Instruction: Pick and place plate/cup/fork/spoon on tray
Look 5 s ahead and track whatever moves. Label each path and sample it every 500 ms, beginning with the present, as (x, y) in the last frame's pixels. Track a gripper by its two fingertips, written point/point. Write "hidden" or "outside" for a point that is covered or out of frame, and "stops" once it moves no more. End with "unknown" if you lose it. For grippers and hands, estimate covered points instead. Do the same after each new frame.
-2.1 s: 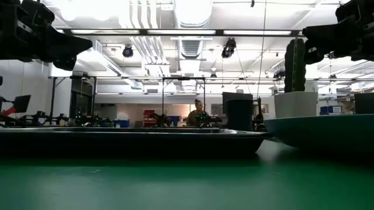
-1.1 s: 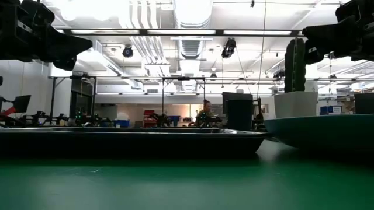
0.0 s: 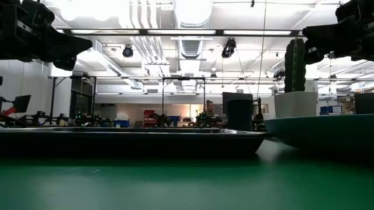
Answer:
left gripper: (92, 45)/(91, 42) (91, 32)/(90, 28) (86, 15)/(84, 11) (83, 8)/(81, 4) (84, 6)/(82, 3) (86, 1)/(85, 0) (93, 0)/(92, 0) (144, 6)/(143, 5) (195, 12)/(193, 10) (226, 47)/(225, 45) (243, 73)/(243, 71)
right gripper: (302, 32)/(304, 30) (302, 32)/(304, 30) (302, 32)/(304, 30) (302, 32)/(304, 30) (302, 32)/(304, 30) (299, 31)/(301, 29) (290, 30)/(293, 26) (292, 17)/(295, 14) (294, 4)/(296, 1) (297, 0)/(299, 0) (298, 0)/(300, 0)

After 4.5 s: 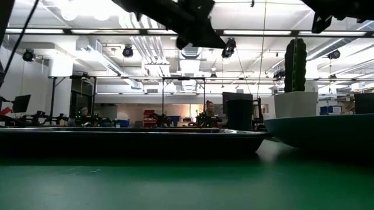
dark plastic cup: (240, 116) (240, 116) (240, 116) (240, 116) (241, 116) (243, 116) (241, 113) (230, 98) (194, 79) (148, 93) (102, 108)
left gripper: (226, 47)/(225, 45) (243, 73)/(243, 71) (245, 82)/(243, 80) (249, 89)/(244, 87) (251, 102)/(244, 101) (248, 106)/(244, 105) (244, 104)/(242, 103) (233, 88)/(231, 87) (197, 64)/(194, 63) (154, 81)/(151, 80) (111, 98)/(108, 97)

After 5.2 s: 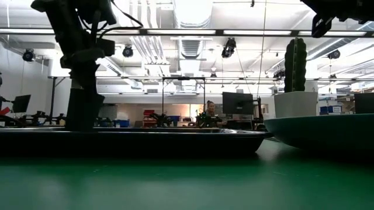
left gripper: (93, 105)/(91, 104) (93, 101)/(88, 100) (110, 87)/(105, 86) (138, 65)/(134, 65) (167, 44)/(164, 44) (165, 56)/(162, 56) (158, 59)/(156, 59) (149, 56)/(147, 56) (144, 52)/(142, 53) (138, 50)/(137, 51) (132, 48)/(130, 48)
right gripper: (296, 0)/(297, 0) (296, 0)/(297, 0) (296, 0)/(298, 0) (296, 0)/(298, 0) (296, 0)/(298, 0) (267, 12)/(269, 8) (231, 33)/(232, 30) (196, 50)/(198, 47) (179, 65)/(182, 64) (175, 93)/(179, 92) (175, 120)/(179, 118)

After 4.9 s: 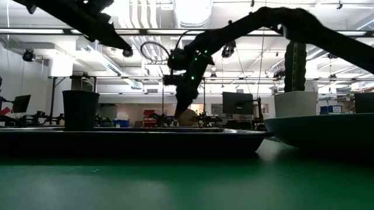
red-handled fork: hidden hidden hidden hidden hidden (188, 92) (188, 89) (179, 121) (180, 138) stops
left gripper: (132, 49)/(130, 49) (130, 47)/(128, 47) (128, 44)/(126, 44) (126, 43)/(125, 43) (127, 43)/(125, 43) (127, 45)/(125, 45) (127, 45)/(125, 45) (128, 42)/(126, 42) (130, 42)/(128, 42) (137, 43)/(135, 44) (151, 55)/(149, 56)
right gripper: (174, 118)/(178, 117) (179, 125)/(183, 123) (184, 131)/(188, 130) (187, 128)/(190, 126) (184, 110)/(187, 109) (184, 95)/(187, 94) (182, 93)/(185, 92) (172, 124)/(176, 122) (180, 132)/(185, 130) (196, 90)/(201, 90) (208, 69)/(211, 71)

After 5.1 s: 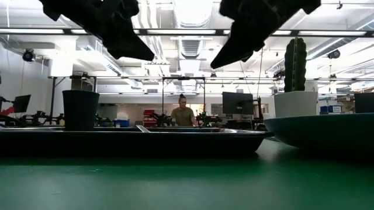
red-handled fork: (180, 138) (180, 138) (180, 138) (180, 138) (180, 138) (181, 138) (182, 138) (183, 138) (183, 138) (183, 138) (188, 138)
left gripper: (154, 57)/(152, 59) (157, 55)/(154, 57) (136, 83)/(133, 84) (112, 116)/(108, 116) (121, 134)/(118, 132) (138, 128)/(136, 127) (139, 124)/(137, 124) (140, 121)/(138, 121) (142, 122)/(140, 122) (144, 124)/(141, 123) (156, 128)/(154, 127)
right gripper: (210, 65)/(213, 68) (215, 62)/(218, 64) (217, 73)/(220, 76) (220, 83)/(223, 86) (220, 83)/(223, 86) (221, 83)/(223, 86) (222, 85)/(225, 88) (223, 87)/(226, 89) stops

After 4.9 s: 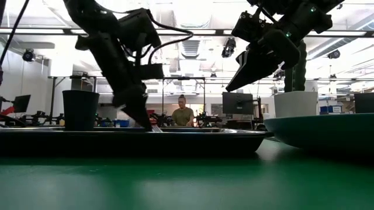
red-handled fork: (187, 138) (189, 138) (190, 138) (191, 138) (192, 138) (192, 138) (195, 138) (198, 138) (199, 138) (200, 138) (202, 138)
left gripper: (152, 131)/(150, 130) (155, 125)/(153, 124) (151, 126)/(148, 126) (157, 126)/(154, 126) (162, 125)/(160, 125) (158, 127)/(156, 127) (171, 131)/(168, 130) (169, 124)/(167, 124) (166, 123)/(164, 123) (172, 126)/(169, 126) (177, 130)/(175, 129)

